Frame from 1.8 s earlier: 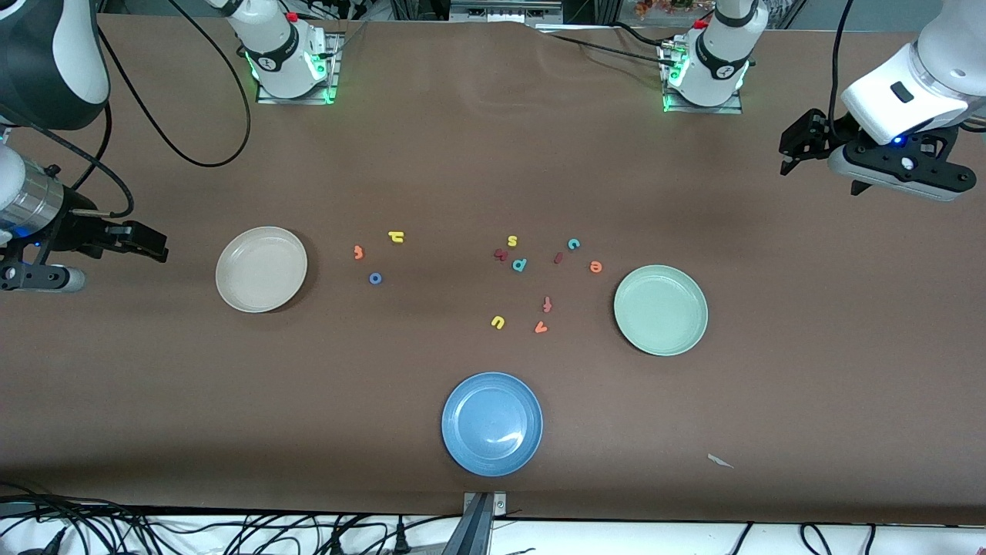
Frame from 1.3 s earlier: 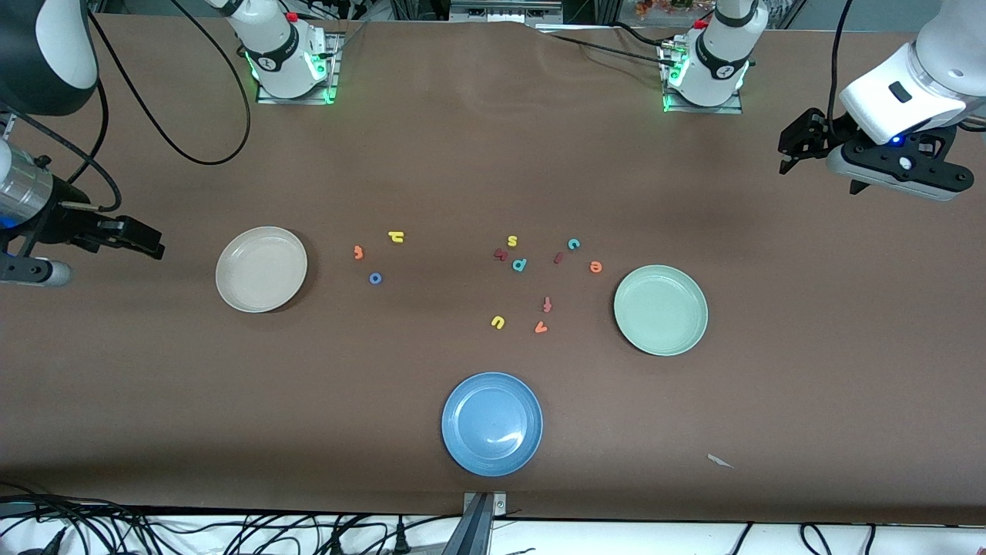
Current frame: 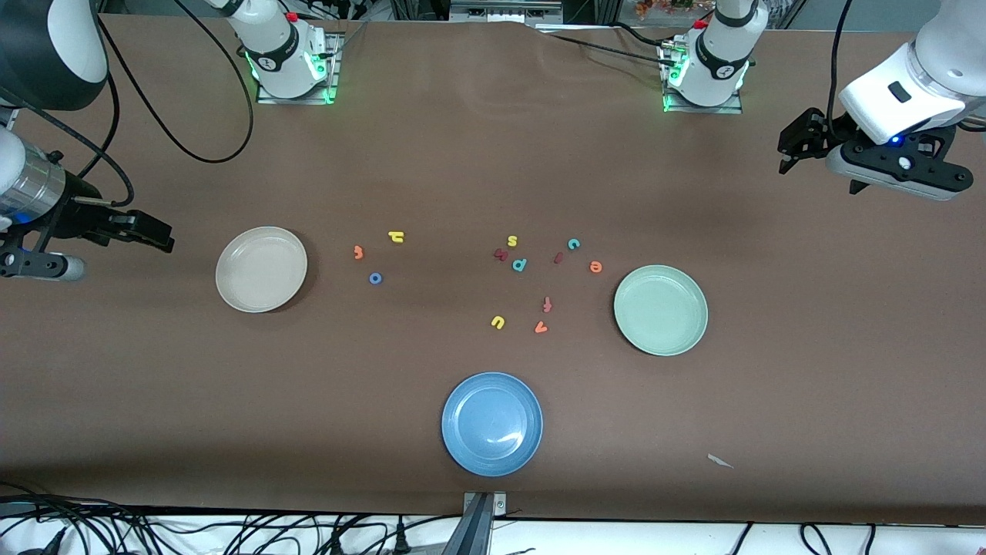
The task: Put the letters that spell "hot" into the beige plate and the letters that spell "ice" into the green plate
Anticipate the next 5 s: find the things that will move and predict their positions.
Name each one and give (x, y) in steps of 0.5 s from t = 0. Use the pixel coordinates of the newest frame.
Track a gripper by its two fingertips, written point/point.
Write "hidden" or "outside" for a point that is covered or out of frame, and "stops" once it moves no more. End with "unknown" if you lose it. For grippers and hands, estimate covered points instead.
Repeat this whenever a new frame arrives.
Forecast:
robot's left gripper: (782, 169)/(847, 187) (783, 169)/(847, 187) (783, 169)/(847, 187) (782, 169)/(846, 187) (782, 169)/(846, 187) (782, 169)/(846, 187) (782, 169)/(846, 187) (781, 169)/(845, 187) (781, 169)/(845, 187) (785, 171)/(850, 188) (730, 194)/(787, 215)
robot's right gripper: (113, 242)/(170, 247) (113, 242)/(171, 247) (114, 242)/(171, 247) (115, 242)/(173, 247) (115, 241)/(173, 248) (116, 241)/(172, 248) (116, 241)/(172, 248) (116, 241)/(172, 248) (119, 242)/(175, 249) (153, 243)/(209, 249) (224, 245)/(279, 248)

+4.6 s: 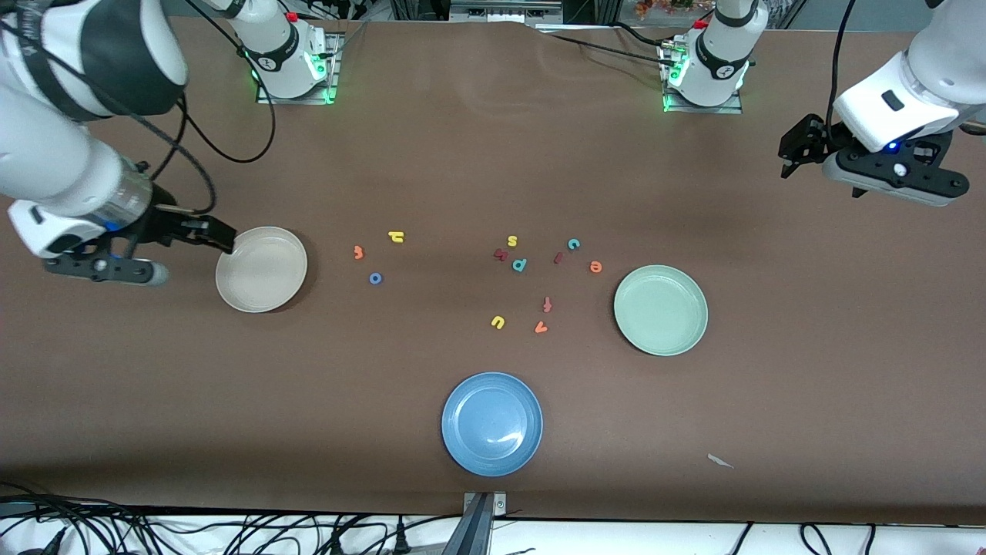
robot's left gripper: (784, 174)/(849, 191) (701, 203)/(753, 227) (614, 260)/(661, 278) (573, 278)/(613, 294) (550, 264)/(580, 276) (552, 256)/(575, 264) (552, 252)/(571, 259) (561, 257)/(565, 259) (620, 280)/(624, 281) (636, 290)/(651, 295) (581, 273)/(622, 273)
robot's right gripper: (174, 242)/(230, 248) (247, 248)/(300, 249) (307, 253)/(350, 253) (326, 251)/(362, 248) (337, 249)/(366, 247) (342, 252)/(368, 249) (349, 252)/(363, 251) (352, 252)/(360, 251) (326, 253)/(333, 253) (265, 261)/(273, 261) (244, 264)/(252, 263)

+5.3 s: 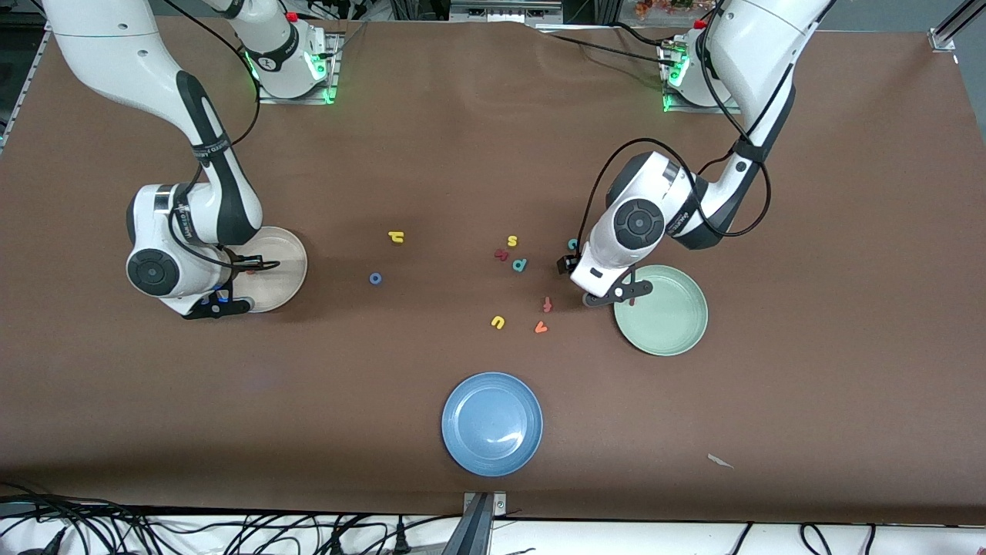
robot's left gripper: (570, 268)/(609, 260) (582, 264)/(606, 257) (585, 265)/(605, 259) (586, 266)/(604, 260) (589, 268)/(600, 265) (608, 274)/(621, 272) (651, 293)/(665, 293) (598, 277)/(638, 280) (551, 251)/(590, 247) (557, 244)/(594, 241) (569, 241)/(586, 239)
robot's right gripper: (238, 265)/(252, 263) (246, 276)/(282, 276) (317, 271)/(351, 279) (359, 274)/(390, 285) (362, 271)/(392, 281) (367, 272)/(389, 278) (368, 273)/(389, 279) (368, 274)/(387, 279) (371, 276)/(382, 279) (348, 274)/(360, 277) (273, 270)/(285, 272)

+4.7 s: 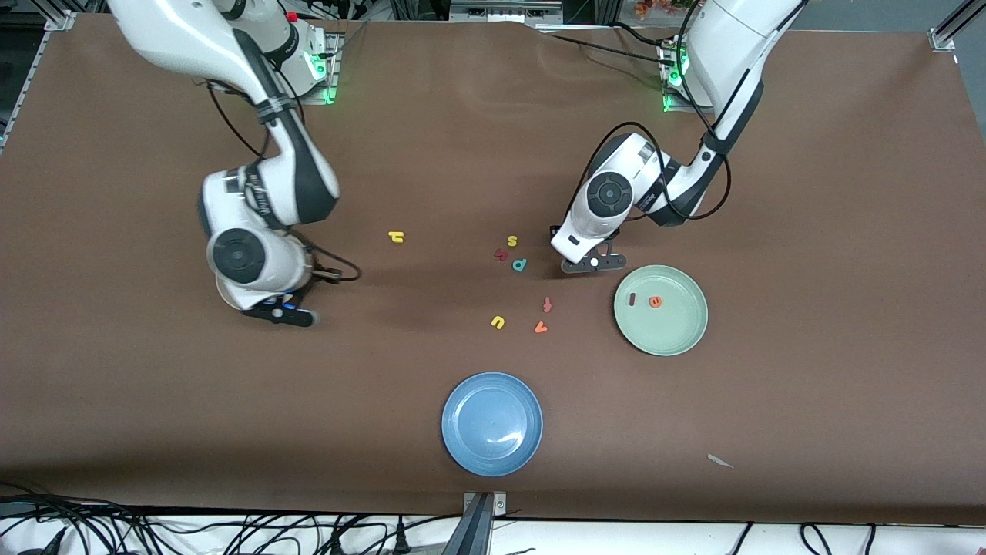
robot's left gripper: (561, 241)/(594, 238) (569, 241)/(586, 240) (567, 243)/(584, 241) (566, 243)/(581, 241) (568, 245)/(579, 243) (609, 261)/(621, 260) (650, 306)/(663, 308) (649, 330)/(672, 333) (628, 325)/(670, 334) (655, 276)/(707, 287) (687, 225)/(748, 235)
robot's right gripper: (313, 272)/(326, 275) (266, 267)/(278, 268) (258, 265)/(283, 266) (300, 249)/(340, 261) (358, 229)/(389, 253) (382, 224)/(406, 250) (387, 222)/(408, 244) (390, 222)/(410, 244) (390, 225)/(409, 246) stops

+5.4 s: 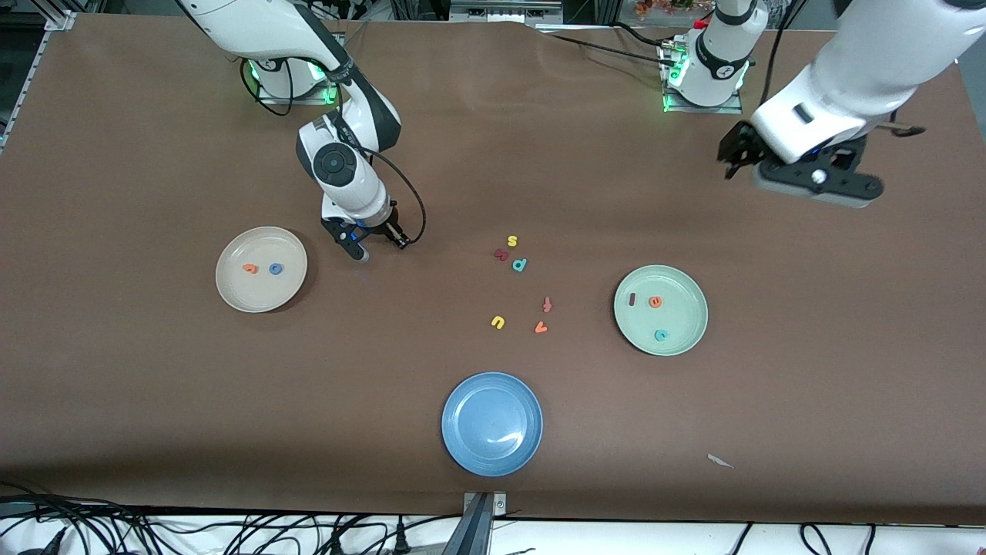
robot's left gripper: (728, 176)/(791, 188) (774, 167)/(836, 179) (793, 183)/(854, 192) (800, 183)/(861, 191) (807, 176)/(869, 183) stops
robot's right gripper: (394, 233)/(404, 243) (386, 233)/(397, 244) (326, 247)/(340, 257) (252, 249)/(269, 253) (248, 246)/(264, 249) (233, 252)/(270, 260) (183, 250)/(232, 259) (141, 232)/(195, 242) (132, 233)/(187, 241) (128, 241)/(183, 246) (126, 239)/(183, 243)

